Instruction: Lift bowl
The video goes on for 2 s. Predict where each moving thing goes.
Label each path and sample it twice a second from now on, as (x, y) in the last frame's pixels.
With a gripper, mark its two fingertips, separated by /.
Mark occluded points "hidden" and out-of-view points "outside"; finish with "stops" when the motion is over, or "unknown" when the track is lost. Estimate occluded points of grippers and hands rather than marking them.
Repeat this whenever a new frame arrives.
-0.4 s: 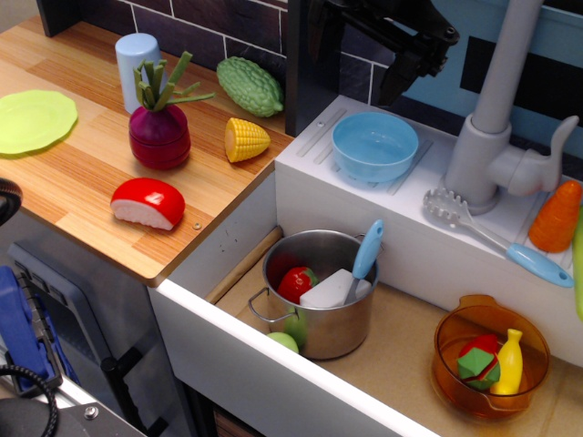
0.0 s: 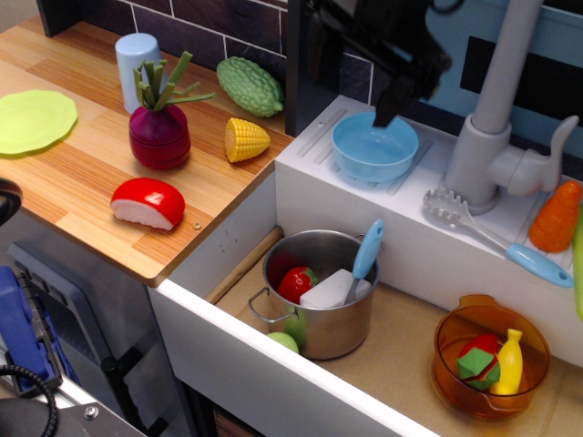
black robot gripper: (314, 75)/(380, 126) (348, 107)/(388, 158) (354, 132)/(384, 179) (356, 154)/(378, 197) (363, 165)/(373, 192)

